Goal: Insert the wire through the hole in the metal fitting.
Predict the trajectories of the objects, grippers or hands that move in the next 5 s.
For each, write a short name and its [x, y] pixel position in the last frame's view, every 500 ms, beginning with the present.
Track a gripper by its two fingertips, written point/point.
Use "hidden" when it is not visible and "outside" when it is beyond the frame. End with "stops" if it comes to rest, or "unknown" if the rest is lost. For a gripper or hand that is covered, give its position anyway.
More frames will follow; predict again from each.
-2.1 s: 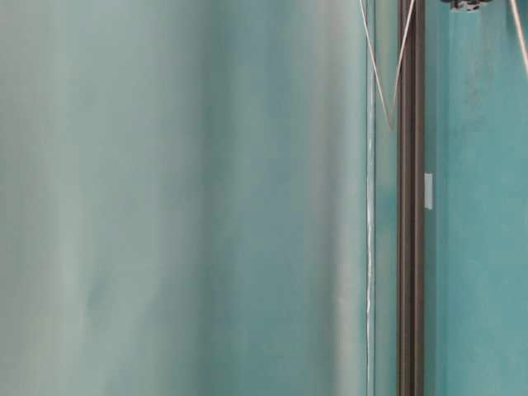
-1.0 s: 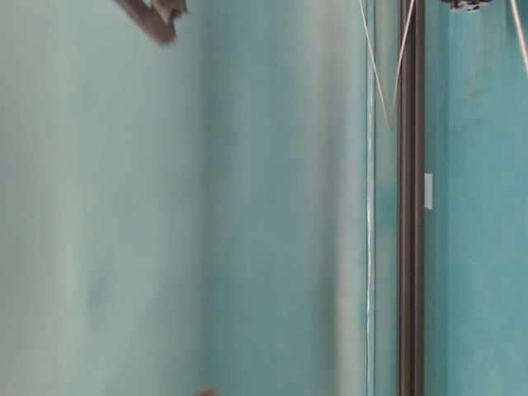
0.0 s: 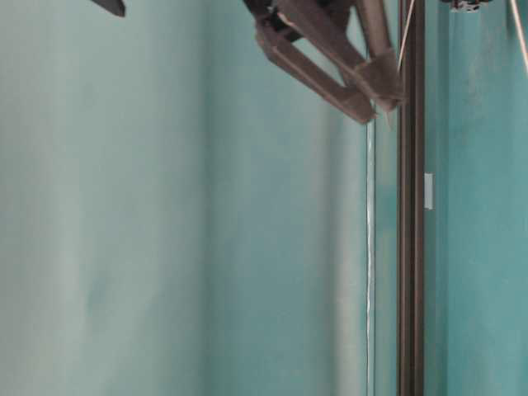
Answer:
white wire: [520, 35] [520, 35] hidden hidden hidden hidden [500, 97] [438, 88] [385, 74] [375, 60] [407, 43]
right gripper: [368, 120]/[394, 106] [427, 121]/[469, 104] [488, 107]/[526, 91] [518, 104]/[526, 86] [524, 107]/[526, 96] [522, 114]/[524, 110] [509, 122]/[515, 118] [441, 114]/[448, 108] [387, 89]/[394, 83] [376, 55]/[384, 50] [406, 8]/[412, 8]
left gripper: outside [398, 371]/[429, 394] [416, 348]/[454, 373] [413, 344]/[451, 370] [413, 342]/[453, 370] [412, 342]/[454, 370] [412, 342]/[454, 370] [411, 340]/[452, 368] [406, 336]/[445, 362] [401, 334]/[437, 361] [399, 338]/[430, 370]

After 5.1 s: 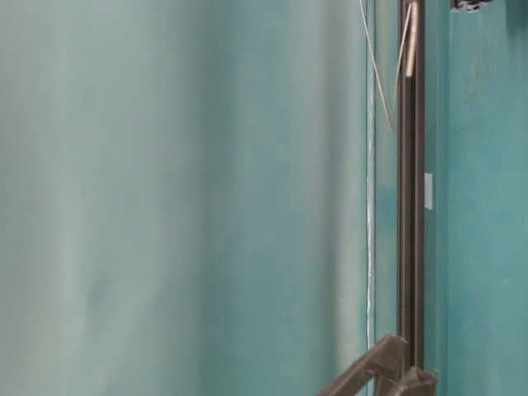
white wire: [412, 40] [467, 49] [508, 61] [522, 79] hidden hidden hidden hidden hidden hidden hidden
right gripper: [411, 0]/[417, 0] [468, 18]/[475, 16] [512, 12]/[516, 9] [526, 21]/[526, 18] outside outside outside outside outside outside outside
left gripper: [398, 338]/[428, 372] [427, 352]/[452, 394] [474, 339]/[499, 388] [520, 340]/[526, 386] [526, 351]/[526, 394] outside outside outside outside outside outside

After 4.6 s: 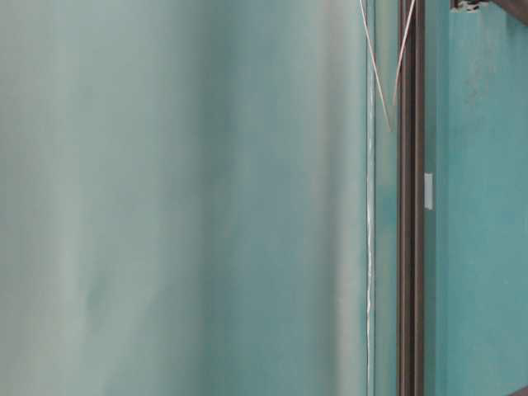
right gripper: outside outside outside outside outside [526, 152]/[526, 148] [526, 176]/[526, 172] stops
left gripper: outside outside outside outside outside outside [526, 314]/[526, 353] [526, 271]/[526, 306] [526, 255]/[526, 287] [526, 262]/[526, 293] [526, 259]/[526, 286]

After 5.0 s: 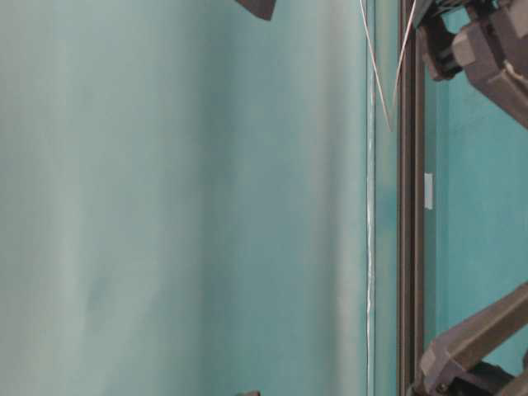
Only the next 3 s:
right gripper: [526, 180]/[526, 176] [526, 180]/[526, 176] [526, 180]/[526, 176] [526, 172]/[526, 160] [526, 163]/[526, 144] [526, 161]/[526, 140] [526, 160]/[526, 139]
left gripper: [526, 259]/[526, 285] [526, 279]/[526, 283] [526, 279]/[526, 283] outside outside outside outside

